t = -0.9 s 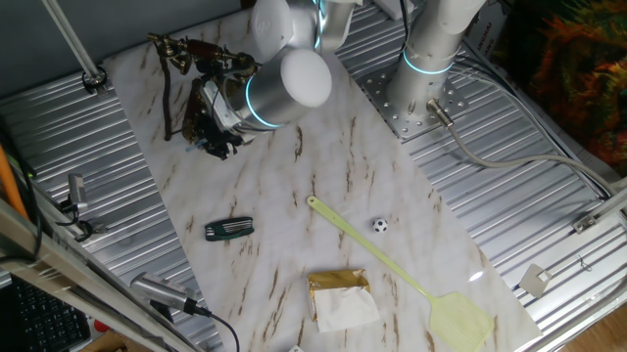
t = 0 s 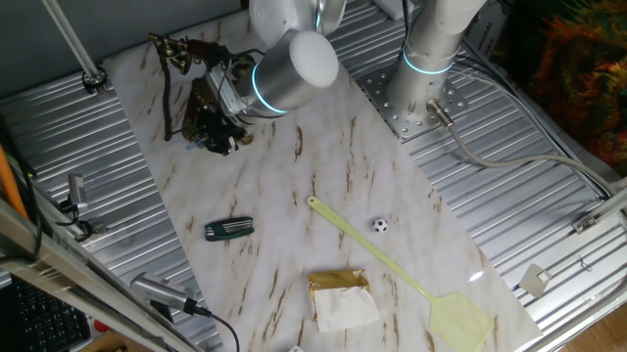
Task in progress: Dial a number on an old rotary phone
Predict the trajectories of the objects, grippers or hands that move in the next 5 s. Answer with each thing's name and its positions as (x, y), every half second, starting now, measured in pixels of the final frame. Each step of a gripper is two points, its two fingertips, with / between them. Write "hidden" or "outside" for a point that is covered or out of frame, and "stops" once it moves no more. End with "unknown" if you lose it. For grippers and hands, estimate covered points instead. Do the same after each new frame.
thin pen with blue end: (211, 140) (211, 139) (212, 138) (212, 136) (213, 134) (210, 137) (207, 140) (209, 128) (214, 122) (217, 124) (216, 140)
gripper: (202, 147)/(200, 144) (202, 146)/(200, 143) (201, 145)/(200, 143) (200, 145)/(198, 142) (200, 143)/(198, 141) (204, 138)/(202, 136) (194, 150)/(192, 147) (207, 131)/(205, 128) (210, 124)/(208, 122) (209, 136)/(207, 133) (209, 144)/(208, 142)

